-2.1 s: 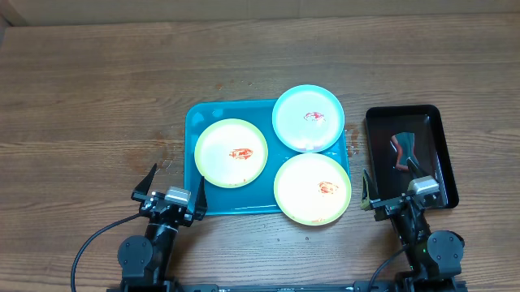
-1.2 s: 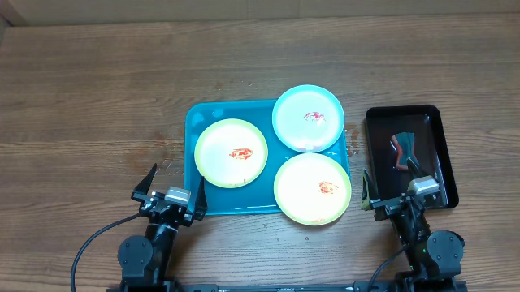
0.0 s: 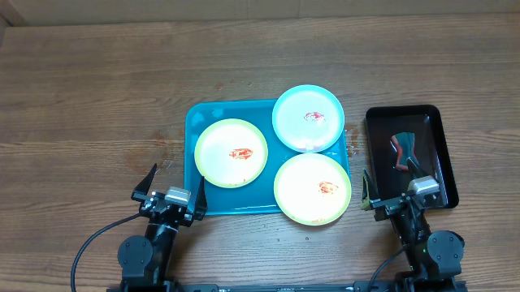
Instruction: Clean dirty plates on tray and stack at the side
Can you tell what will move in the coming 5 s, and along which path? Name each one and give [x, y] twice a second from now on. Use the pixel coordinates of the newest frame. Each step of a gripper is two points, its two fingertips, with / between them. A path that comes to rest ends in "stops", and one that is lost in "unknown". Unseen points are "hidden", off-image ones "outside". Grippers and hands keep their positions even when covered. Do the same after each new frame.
left gripper: [156, 164]/[202, 176] [156, 164]/[202, 176] [153, 167]/[201, 179] [181, 154]/[200, 165] [202, 144]/[201, 154] [204, 146]/[202, 153] [206, 147]/[204, 152] [206, 144]/[203, 148] stops
right gripper: [365, 170]/[409, 159] [375, 164]/[423, 158] [373, 163]/[423, 153] [372, 149]/[410, 144] [366, 138]/[396, 135] [358, 135]/[385, 124] [349, 132]/[374, 114] [373, 136]/[388, 122] [419, 144]/[421, 122] [398, 147]/[416, 149] [397, 149]/[415, 151]

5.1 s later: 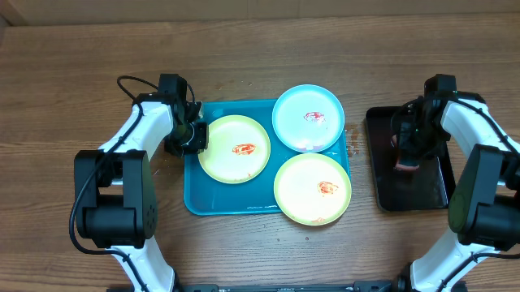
red and green sponge: [405, 152] [405, 146] [369, 122] [304, 108] [274, 132] [249, 148] [245, 159] [245, 147] [246, 138] [249, 140] [243, 150]
right gripper: [397, 149]/[414, 152] [398, 144]/[413, 147] [365, 118]/[377, 125] [300, 103]/[312, 112] [267, 128]/[282, 133] [240, 146]/[257, 147] [237, 157]/[254, 155] [237, 146]/[254, 144] [237, 137]/[255, 136] [240, 139]/[258, 140] [236, 146]/[253, 150]

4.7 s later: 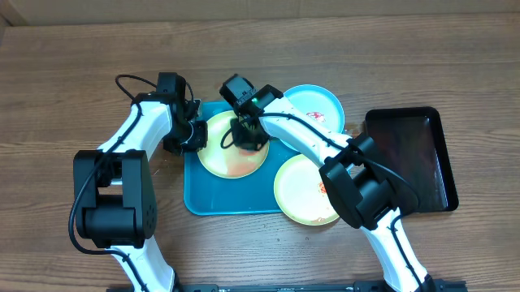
yellow-green plate: [232, 144] [232, 145] [232, 145] [229, 142] [217, 136] [210, 124] [206, 111] [193, 116] [181, 121] [167, 129] [150, 141]
red and green sponge: [250, 141] [239, 156] [273, 131] [377, 114] [442, 122] [451, 126] stops
left gripper: [206, 141]/[202, 146] [206, 141]/[202, 146] [206, 141]/[202, 146] [202, 137]/[199, 142] [195, 134]/[191, 138] [194, 130]/[188, 134] [192, 127]/[187, 130] [175, 129]/[170, 133] [158, 131]/[153, 135] [143, 139]/[138, 144] [131, 157]/[127, 162]
right gripper: [241, 140]/[259, 141] [232, 151]/[249, 156] [266, 127]/[283, 131] [371, 109]/[385, 116] [437, 115]/[450, 125] [446, 119]/[459, 128] stops

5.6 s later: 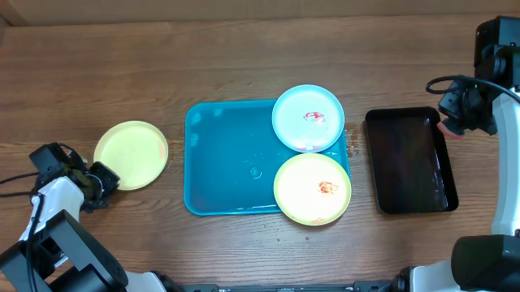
yellow-green plate: [312, 189] [312, 189] [312, 189] [312, 189] [312, 189] [312, 189] [310, 195] [279, 176] [252, 166] [253, 166] [249, 165]
red and green sponge: [451, 126] [451, 126] [451, 126] [451, 126] [449, 126] [449, 125] [449, 124] [448, 124] [448, 125] [419, 112] [339, 109]
left gripper: [118, 178]/[113, 183] [190, 161]/[185, 168] [262, 144]/[258, 153] [284, 169]/[279, 178] [284, 170]/[279, 179] [286, 172]/[281, 179] [287, 176]/[282, 181] [259, 155]/[254, 160] [230, 159]/[225, 164] [232, 159]/[227, 164] [224, 158]/[220, 162]
right gripper: [446, 119]/[459, 128] [446, 119]/[459, 128] [446, 119]/[459, 128] [446, 119]/[459, 128] [444, 119]/[457, 128] [444, 118]/[457, 128] [444, 118]/[457, 127] [444, 118]/[457, 127] [443, 118]/[456, 128] [417, 105]/[426, 117] [337, 103]/[346, 115]

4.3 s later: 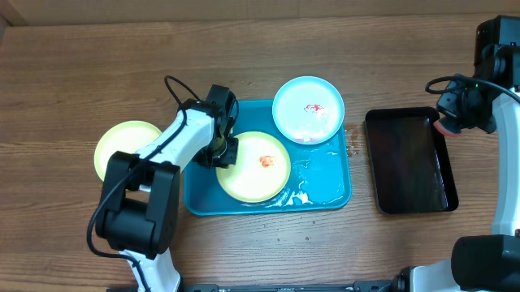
yellow-green plate: [253, 167] [254, 165] [240, 164] [239, 163] stops
red and green sponge: [447, 125] [377, 93] [282, 134] [258, 156] [254, 157] [255, 176] [251, 151] [258, 154] [251, 148] [236, 172] [257, 151]
left gripper: [232, 160]/[227, 165] [231, 158]/[227, 163] [214, 157]/[210, 161] stops
right gripper: [442, 118]/[455, 128] [379, 85]/[383, 101] [275, 130]/[291, 135] [249, 152]/[266, 155] [245, 153]/[263, 154] [246, 171]/[264, 172] [242, 148]/[260, 148] [249, 151]/[267, 152] [242, 145]/[260, 145] [229, 167]/[246, 170] [249, 148]/[266, 149]

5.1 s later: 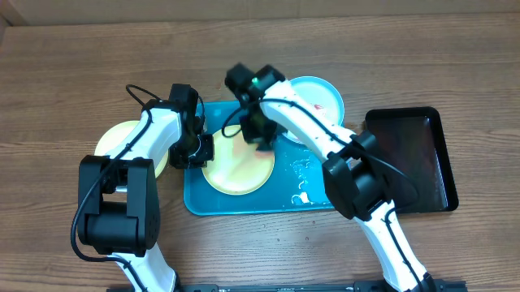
yellow-green plate: [238, 160] [199, 155] [160, 151] [154, 146] [170, 140] [185, 134] [168, 117] [147, 144] [124, 148] [132, 155] [132, 155]
red and green sponge: [263, 144] [292, 95] [321, 46] [333, 27] [333, 27] [333, 27] [333, 27] [333, 27] [332, 27] [334, 27] [367, 21]
left gripper: [211, 155]/[207, 160] [174, 151]/[170, 155] [137, 147]/[133, 151] [132, 142]/[127, 146] [148, 137]/[143, 141] [164, 131]/[159, 135] [152, 123]/[147, 126] [124, 143]/[119, 147] [103, 158]/[98, 164] [115, 162]/[110, 167] [166, 101]/[170, 122]
right gripper: [254, 141]/[272, 142] [288, 91]/[301, 96] [321, 41]/[330, 50] [335, 21]/[341, 32] [335, 21]/[341, 32] [335, 21]/[341, 32] [335, 21]/[341, 32] [335, 21]/[341, 32] [334, 21]/[340, 32] [336, 21]/[342, 32] [368, 15]/[375, 26]

